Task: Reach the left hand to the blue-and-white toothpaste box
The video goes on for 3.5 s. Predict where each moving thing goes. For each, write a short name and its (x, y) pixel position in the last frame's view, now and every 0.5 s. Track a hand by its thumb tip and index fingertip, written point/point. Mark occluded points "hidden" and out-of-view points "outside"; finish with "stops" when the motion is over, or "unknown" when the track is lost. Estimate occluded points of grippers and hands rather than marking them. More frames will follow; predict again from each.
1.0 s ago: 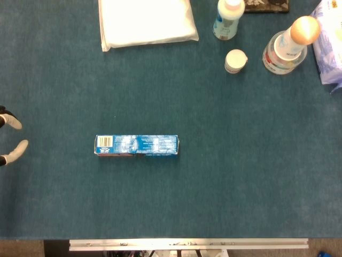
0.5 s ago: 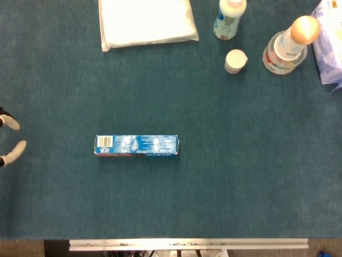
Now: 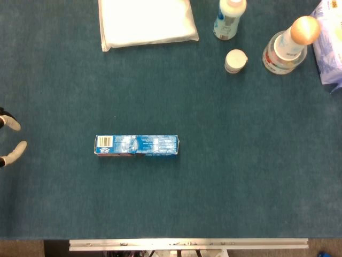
left robot hand: (25, 142)/(19, 129) (42, 158)/(43, 142) (63, 157)/(70, 142) (87, 160)/(97, 145) (94, 162)/(105, 147) (96, 164)/(108, 149) (97, 163)/(111, 148) (95, 162)/(109, 148)

